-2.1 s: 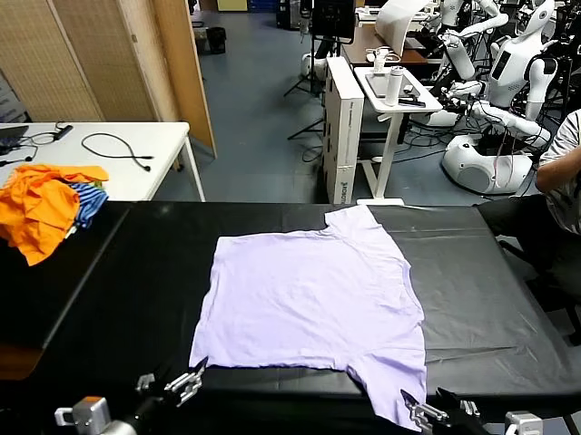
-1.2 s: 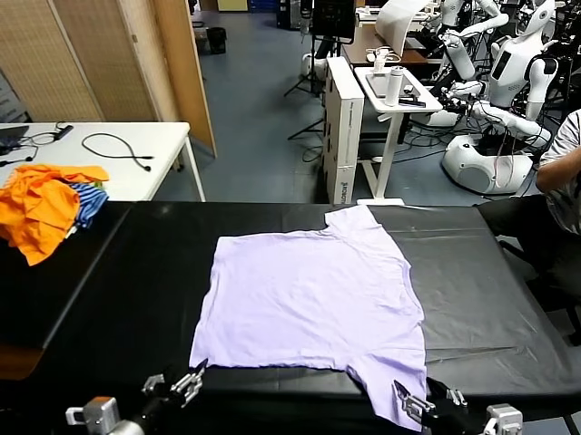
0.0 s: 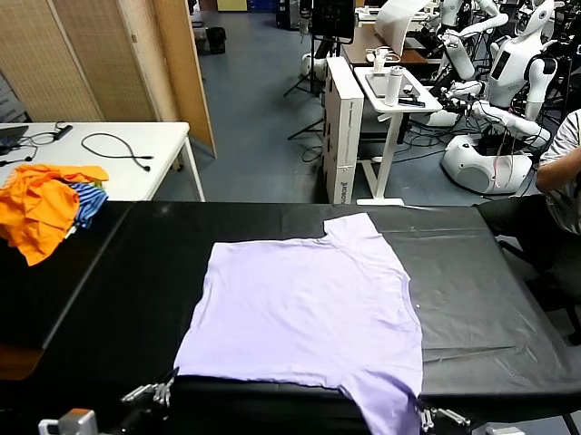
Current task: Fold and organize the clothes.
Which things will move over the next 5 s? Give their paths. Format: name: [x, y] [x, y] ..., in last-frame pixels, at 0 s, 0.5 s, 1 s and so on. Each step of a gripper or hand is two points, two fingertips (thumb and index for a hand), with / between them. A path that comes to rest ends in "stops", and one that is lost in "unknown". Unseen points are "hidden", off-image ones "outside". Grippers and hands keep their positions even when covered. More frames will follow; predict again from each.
lavender T-shirt: [312, 320] [310, 306] [308, 291] [307, 283] [307, 282] [307, 282] [307, 282] [302, 292] [294, 306] [289, 314] [289, 314]
robot's left gripper: [181, 361]/[184, 360] [186, 313]/[189, 313] [192, 298]/[195, 297] [195, 292]/[198, 292] [175, 299]/[209, 299] [172, 313]/[206, 312] [175, 316]/[205, 315] [186, 321]/[189, 321] [167, 352]/[170, 352] [137, 352]/[170, 353] [144, 308]/[181, 304]
robot's right gripper: [412, 360]/[408, 360] [411, 310]/[408, 310] [400, 289]/[397, 289] [404, 289]/[387, 291] [423, 308]/[388, 316] [426, 321]/[392, 329] [407, 326]/[403, 327] [408, 344]/[405, 345] [405, 357]/[401, 358] [419, 348]/[380, 357] [427, 266]/[392, 271]

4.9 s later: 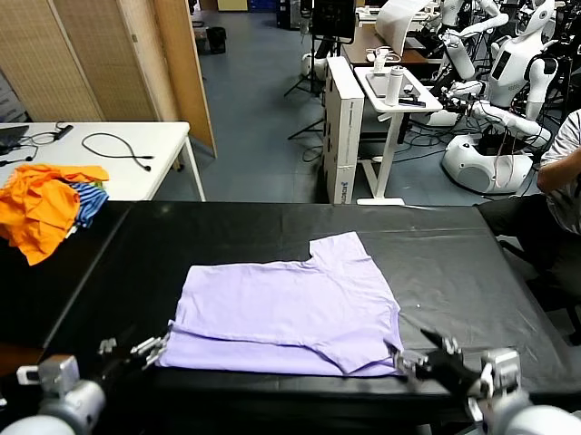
lavender T-shirt: [289, 314] [289, 314] [289, 314] [289, 314] [289, 314] [289, 314] [288, 313] [286, 313] [286, 322] [285, 334] [283, 337]
robot's left gripper: [140, 319]/[178, 317] [156, 266]/[189, 263] [173, 257]/[203, 255] [173, 265]/[203, 264] [182, 272]/[204, 272] [195, 272]/[199, 272] [191, 262]/[194, 262] [184, 259]/[187, 259] [188, 282]/[191, 282] [180, 306]/[183, 307] [176, 321]/[179, 321]
robot's right gripper: [427, 279]/[391, 285] [408, 239]/[376, 243] [388, 239]/[359, 243] [379, 243]/[351, 248] [372, 245]/[351, 250] [361, 246]/[359, 246] [364, 240]/[362, 240] [378, 243]/[375, 243] [389, 284]/[387, 284] [384, 320]/[381, 321] [381, 332]/[378, 333]

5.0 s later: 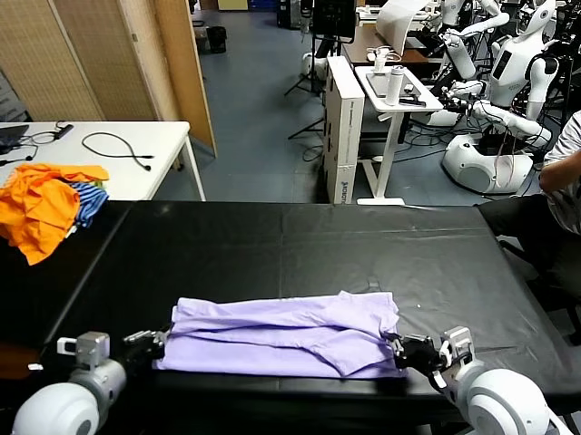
lavender T-shirt: [283, 337] [278, 343] [278, 343] [278, 343] [278, 343] [278, 342] [280, 337] [281, 335] [281, 335] [280, 335] [240, 331]
person's hand: outside outside outside outside outside [538, 240]/[532, 245] [548, 251]/[544, 256] [551, 256]/[548, 262] stops
robot's left gripper: [176, 321]/[179, 321] [150, 331]/[178, 333] [138, 305]/[176, 303] [151, 307]/[186, 304] [164, 309]/[193, 307] [179, 309]/[182, 309] [178, 300]/[185, 300] [157, 309]/[191, 308] [161, 322]/[194, 318] [174, 325]/[193, 321] [171, 320]/[176, 319]
robot's right gripper: [381, 332]/[378, 333] [392, 326]/[359, 339] [404, 292]/[371, 296] [401, 291]/[370, 293] [395, 294]/[371, 295] [392, 296]/[389, 296] [398, 292]/[379, 292] [414, 288]/[380, 289] [417, 289]/[383, 292] stops

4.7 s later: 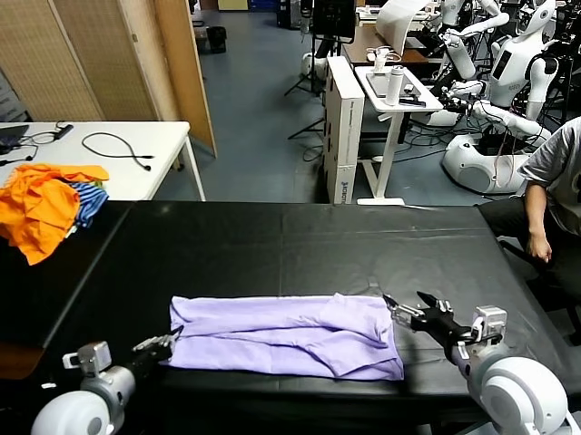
lavender T-shirt: [280, 335] [213, 328] [198, 324] [219, 324] [228, 325] [230, 326] stops
robot's left gripper: [183, 326]/[188, 325] [136, 311]/[141, 311] [119, 293]/[125, 293] [214, 295]/[219, 295] [244, 301]/[249, 301] [264, 309]/[269, 309] [259, 310]/[289, 309] [205, 287]/[242, 288] [194, 293]/[231, 294] [187, 291]/[224, 291] [170, 303]/[203, 297]
robot's right gripper: [417, 288]/[382, 291] [417, 289]/[383, 290] [417, 285]/[382, 288] [419, 294]/[383, 297] [417, 295]/[381, 298] [414, 296]/[378, 299] [394, 297]/[360, 304] [341, 288]/[309, 301] [296, 289]/[268, 313] [309, 287]/[279, 307] [347, 278]/[315, 287]

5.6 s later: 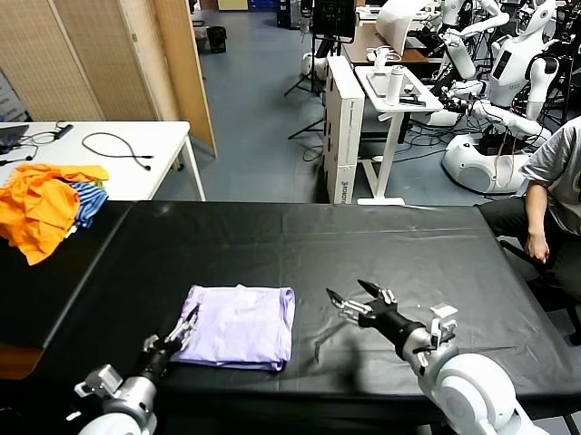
lavender T-shirt: [234, 327] [234, 327] [203, 322] [145, 306] [114, 285] [192, 316] [194, 317] [197, 318] [202, 319] [229, 324] [264, 329]
robot's left gripper: [172, 316]/[200, 303] [175, 319]/[198, 305] [181, 312]/[184, 310] [110, 283]/[116, 283] [124, 257]/[130, 258] [240, 301]/[247, 301] [213, 281]/[253, 287] [164, 271]/[206, 274] [158, 275]/[201, 278] [151, 277]/[194, 279] [150, 280]/[194, 281]
robot's right gripper: [358, 277]/[326, 286] [359, 277]/[327, 286] [360, 278]/[328, 286] [360, 282]/[327, 289] [363, 289]/[331, 296] [361, 289]/[329, 296] [336, 302]/[306, 310] [281, 323]/[251, 337] [255, 341]/[233, 352] [271, 338]/[268, 339] [335, 323]/[328, 325]

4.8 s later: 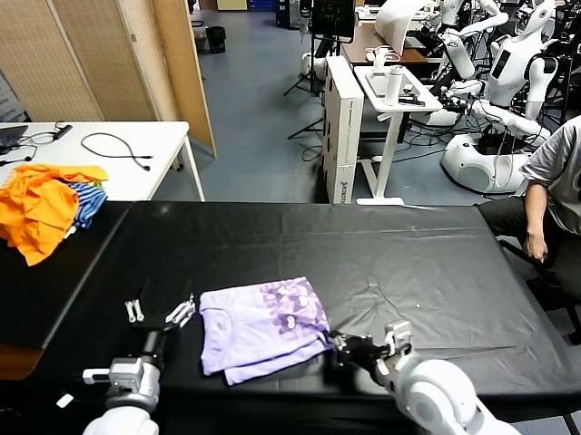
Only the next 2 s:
person's hand: [545, 256]/[541, 262] [545, 256]/[541, 262] [542, 252]/[538, 257] [531, 223]/[525, 225] [527, 178]/[518, 174]
robot's left gripper: [151, 278]/[194, 279] [155, 286]/[197, 285] [151, 294]/[192, 290] [148, 316]/[190, 314] [152, 323]/[195, 322]
robot's right gripper: [317, 328]/[314, 329] [363, 320]/[330, 330] [384, 293]/[348, 302] [396, 308]/[359, 316] [394, 322]/[356, 330]

